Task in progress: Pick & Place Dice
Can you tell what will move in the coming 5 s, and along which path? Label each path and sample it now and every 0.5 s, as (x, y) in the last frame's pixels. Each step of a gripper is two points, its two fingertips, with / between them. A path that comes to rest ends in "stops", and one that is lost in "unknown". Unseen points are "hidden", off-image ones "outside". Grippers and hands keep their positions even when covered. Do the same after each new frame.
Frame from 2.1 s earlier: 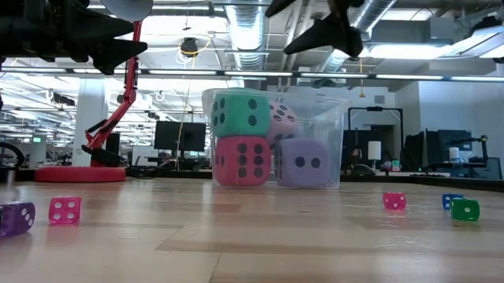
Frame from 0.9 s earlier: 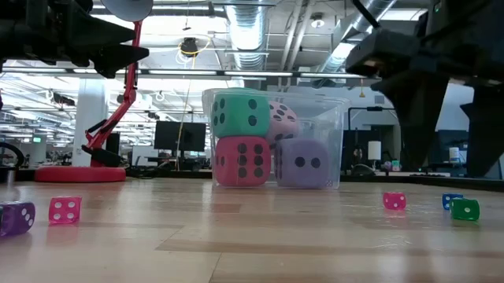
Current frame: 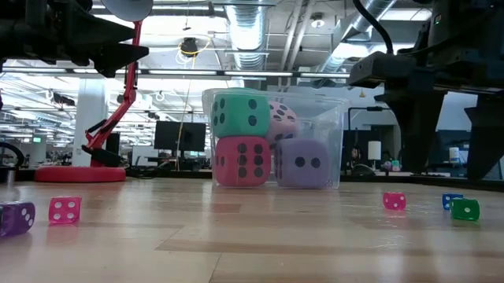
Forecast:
small blue die: (452, 202) (452, 202) (452, 202) (454, 202) (461, 203) (464, 203) (461, 173) (400, 114) (351, 100) (314, 71) (312, 86)
robot's right gripper: (415, 174)/(470, 180) (419, 195)/(476, 201) (419, 197)/(475, 202) (423, 207)/(480, 211) (445, 209)/(475, 211) (451, 209)/(468, 210) (452, 185)/(468, 185) (390, 114)/(401, 118) (346, 106)/(355, 108) (306, 68)/(313, 71) (306, 86)/(315, 87)

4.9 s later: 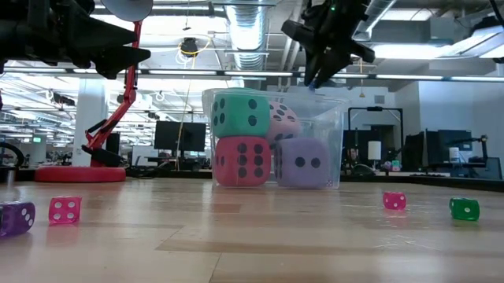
robot's right gripper: (306, 85)/(314, 86) (306, 85)/(315, 87) (304, 74)/(313, 77) (311, 54)/(320, 59) (318, 41)/(326, 48) (301, 27)/(310, 37) (290, 16)/(298, 27) (290, 16)/(299, 28) (310, 13)/(314, 19) (346, 62)/(347, 62) (371, 102)/(372, 102)

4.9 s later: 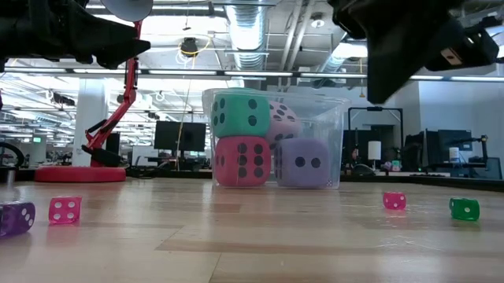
robot's right gripper: (371, 101)/(372, 102) (363, 109)/(375, 115) (356, 109)/(388, 122) (378, 171)/(413, 175) (370, 182)/(406, 185) (380, 200)/(412, 201) (376, 200)/(400, 201) (374, 198)/(398, 199) (372, 196)/(396, 198) (382, 208)/(407, 211) (390, 211)/(400, 211)

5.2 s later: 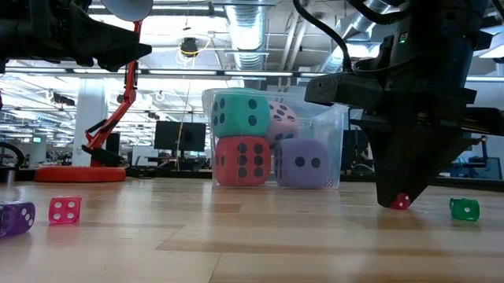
small pink die: (399, 200) (349, 128) (318, 72) (308, 69) (310, 72) (307, 85) (313, 104) (313, 107) (306, 101) (298, 96) (303, 86)
robot's right gripper: (388, 210)/(398, 210) (339, 141)/(348, 142) (318, 71)/(324, 70) (304, 75)/(310, 74) (299, 77)/(312, 75) (289, 90)/(309, 88) (294, 108)/(313, 107) (296, 113)/(315, 111) (289, 114)/(306, 111) (283, 107)/(300, 105) (278, 82)/(291, 82)

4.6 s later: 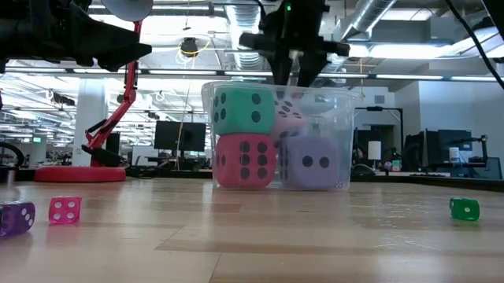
small pink die: (297, 94) (304, 84) (310, 70) (313, 43) (307, 42) (308, 59) (312, 76) (313, 71) (317, 76) (325, 77) (325, 74)
robot's left gripper: (152, 48)/(140, 37) (152, 48)/(140, 37) (152, 48)/(140, 37) (152, 47)/(140, 37) (152, 47)/(140, 37) (152, 47)/(140, 37) (152, 47)/(140, 37) (152, 47)/(140, 37) (152, 48)/(140, 37) (152, 47)/(140, 37) (157, 32)/(147, 10)
robot's right gripper: (281, 100)/(298, 99) (278, 81)/(291, 82) (297, 77)/(312, 75) (300, 49)/(313, 48) (297, 45)/(309, 46) (300, 64)/(310, 64) (307, 81)/(313, 81) (309, 77)/(314, 78) (309, 77)/(314, 80) (318, 74)/(321, 80) (318, 69)/(320, 75)

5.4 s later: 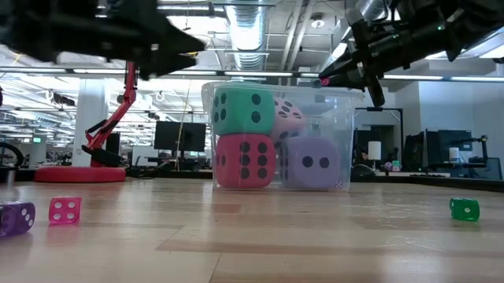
small pink die: (324, 81) (320, 68) (321, 73) (322, 75) (323, 75) (321, 76) (318, 77) (315, 79) (321, 107) (328, 134) (328, 134)
robot's left gripper: (198, 59)/(205, 45) (259, 54)/(267, 40) (300, 59)/(309, 44) (305, 64)/(314, 50) (300, 72)/(311, 63) (314, 69)/(322, 66) (313, 67)/(322, 65) (313, 69)/(322, 67) (314, 68)/(323, 65) (304, 64)/(312, 57) (274, 27)/(275, 9)
robot's right gripper: (318, 78)/(320, 84) (313, 65)/(314, 72) (314, 69)/(316, 76) (313, 62)/(316, 79) (313, 54)/(316, 79) (311, 45)/(314, 71) (312, 51)/(316, 76) (304, 56)/(308, 81) (304, 59)/(308, 83) (320, 31)/(317, 57) outside/(351, 12)

